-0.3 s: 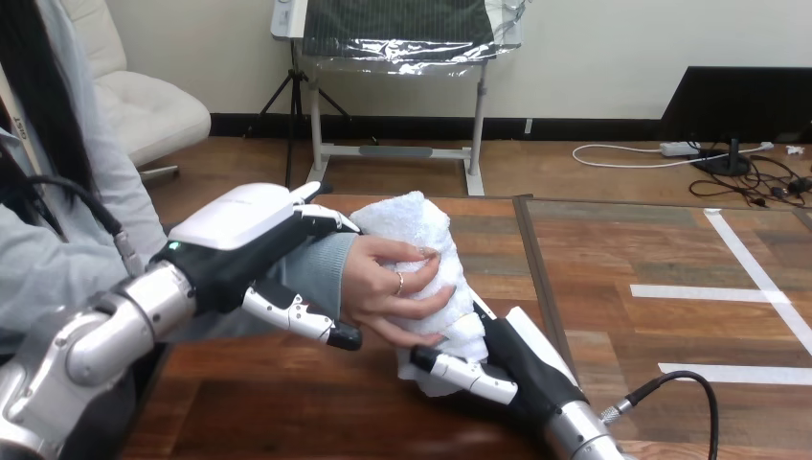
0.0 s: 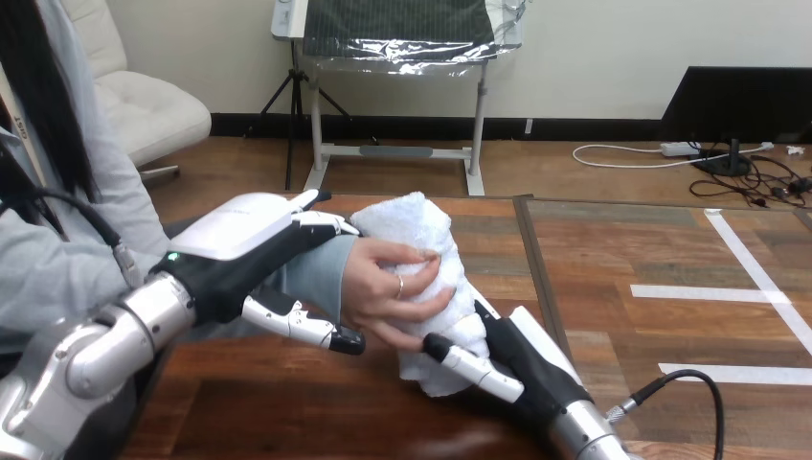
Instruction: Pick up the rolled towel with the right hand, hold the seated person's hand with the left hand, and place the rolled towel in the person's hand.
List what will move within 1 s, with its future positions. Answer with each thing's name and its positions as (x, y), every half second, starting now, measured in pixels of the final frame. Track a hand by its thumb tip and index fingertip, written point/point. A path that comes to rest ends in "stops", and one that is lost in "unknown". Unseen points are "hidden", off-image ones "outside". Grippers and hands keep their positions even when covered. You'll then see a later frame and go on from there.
right robot hand: (426, 341)/(454, 276) (440, 332)/(464, 267) (445, 329)/(464, 258)

